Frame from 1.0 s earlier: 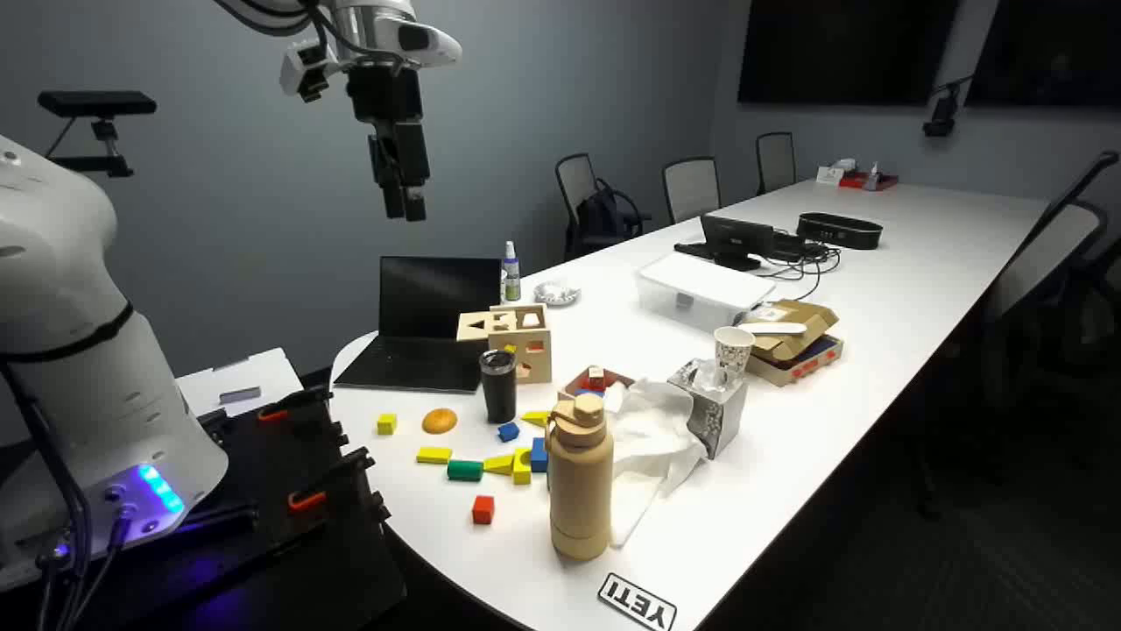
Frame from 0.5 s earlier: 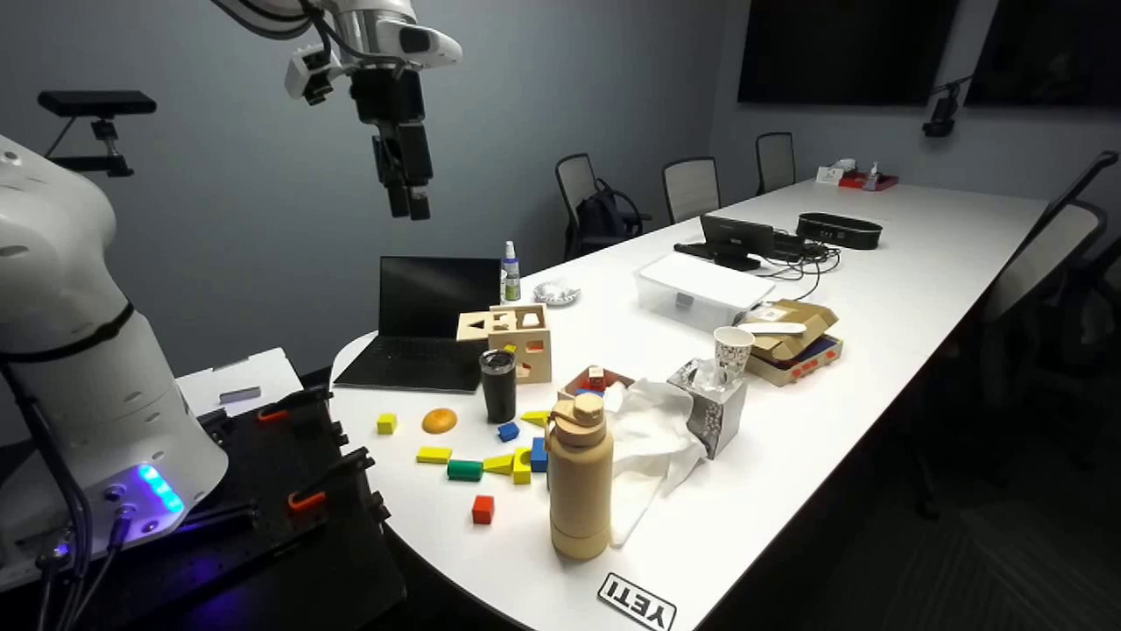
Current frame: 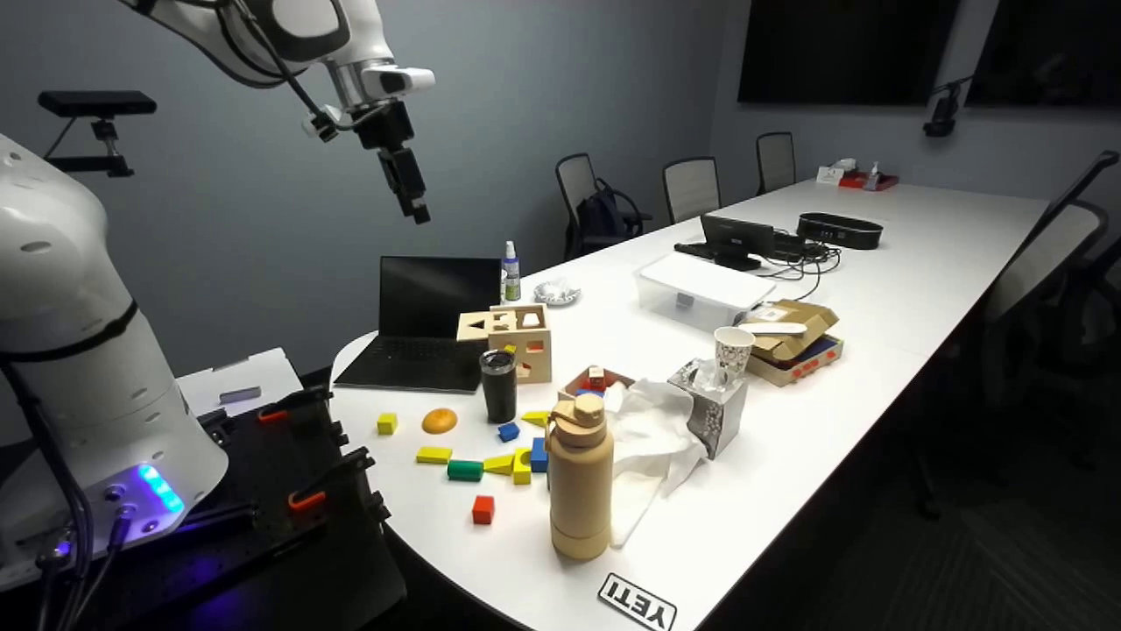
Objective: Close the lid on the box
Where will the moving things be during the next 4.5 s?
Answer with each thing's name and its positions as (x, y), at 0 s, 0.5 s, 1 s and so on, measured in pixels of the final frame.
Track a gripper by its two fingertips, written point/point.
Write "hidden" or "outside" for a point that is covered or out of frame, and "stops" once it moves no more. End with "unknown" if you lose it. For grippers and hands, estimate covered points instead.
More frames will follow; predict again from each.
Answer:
wooden lid with shape cutouts: (487, 324) (487, 324) (487, 324) (487, 324) (487, 324) (487, 324) (494, 324) (502, 324) (512, 323) (517, 321)
gripper: (426, 221)/(413, 214) (413, 252)/(406, 241) (410, 295)/(405, 283) (413, 318)/(408, 305) (431, 337)/(427, 325) (443, 338)/(438, 327) (461, 337)/(456, 327) (472, 337)/(467, 327) (480, 330)/(475, 320) (486, 329)/(481, 319)

